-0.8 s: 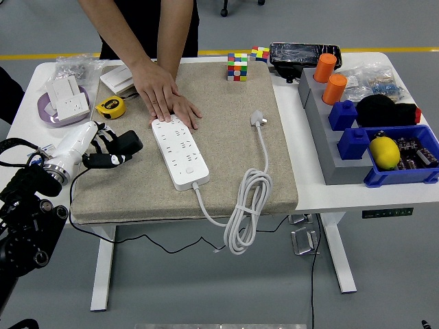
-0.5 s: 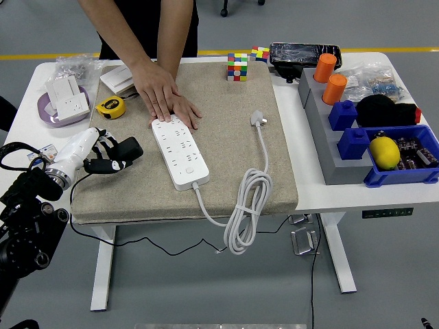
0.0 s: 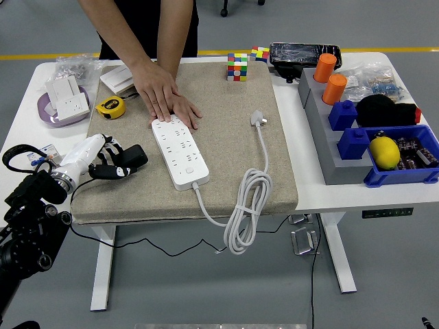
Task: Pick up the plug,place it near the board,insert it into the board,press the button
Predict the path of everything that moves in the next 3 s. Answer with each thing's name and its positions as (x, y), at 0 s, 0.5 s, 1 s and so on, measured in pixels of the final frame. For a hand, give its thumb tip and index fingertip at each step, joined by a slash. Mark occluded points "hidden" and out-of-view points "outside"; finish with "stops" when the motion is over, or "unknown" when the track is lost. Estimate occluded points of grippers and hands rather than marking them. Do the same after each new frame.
left robot hand: (136, 170)/(123, 152) (135, 172)/(123, 154) (133, 156)/(126, 134) (116, 103)/(117, 103) (62, 72)/(88, 83) (66, 72)/(91, 77) (93, 88)/(108, 87)
human hand on the left: (179, 95)/(171, 110) (179, 95)/(171, 110) (179, 95)/(171, 110) (165, 77)/(158, 91) (105, 12)/(100, 15) (86, 41)/(80, 42) (81, 49)/(75, 56)
human hand on the right: (150, 123)/(191, 129) (150, 123)/(191, 129) (150, 123)/(191, 129) (149, 122)/(192, 129) (152, 103)/(192, 112) (175, 38)/(180, 40) (199, 5)/(206, 7)

